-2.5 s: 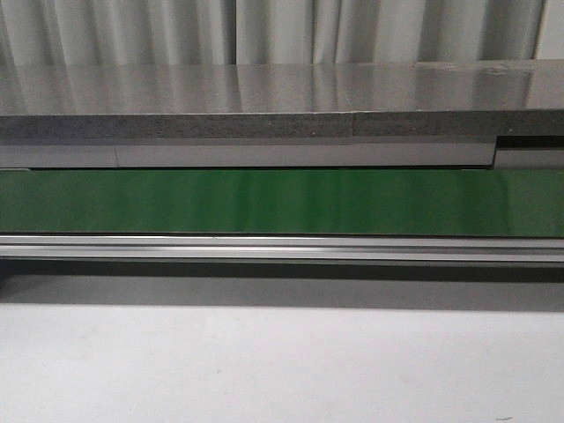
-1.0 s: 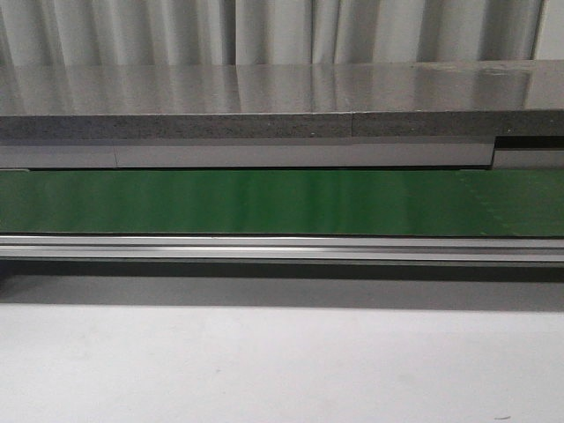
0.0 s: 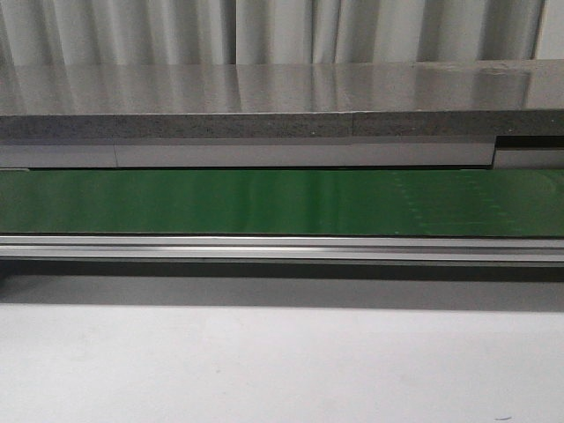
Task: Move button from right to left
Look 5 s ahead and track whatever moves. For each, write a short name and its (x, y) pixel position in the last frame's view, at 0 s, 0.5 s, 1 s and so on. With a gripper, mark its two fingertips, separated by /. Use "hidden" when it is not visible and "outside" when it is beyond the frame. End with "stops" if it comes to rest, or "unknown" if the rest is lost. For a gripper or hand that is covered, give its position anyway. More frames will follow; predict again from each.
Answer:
black push button with yellow cap: hidden hidden hidden (522, 186) (484, 186) (445, 186) (406, 186) (369, 186) (330, 186) (294, 186) (256, 186)

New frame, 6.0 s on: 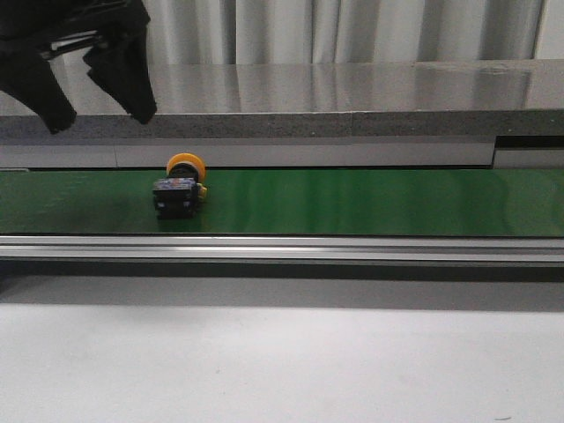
black push button with yellow cap: (180, 186) (148, 186) (116, 186) hidden hidden hidden hidden hidden hidden hidden hidden
black gripper: (63, 129)/(147, 120) (76, 166)/(144, 160) (89, 203)/(141, 200) outside outside outside outside outside outside outside outside

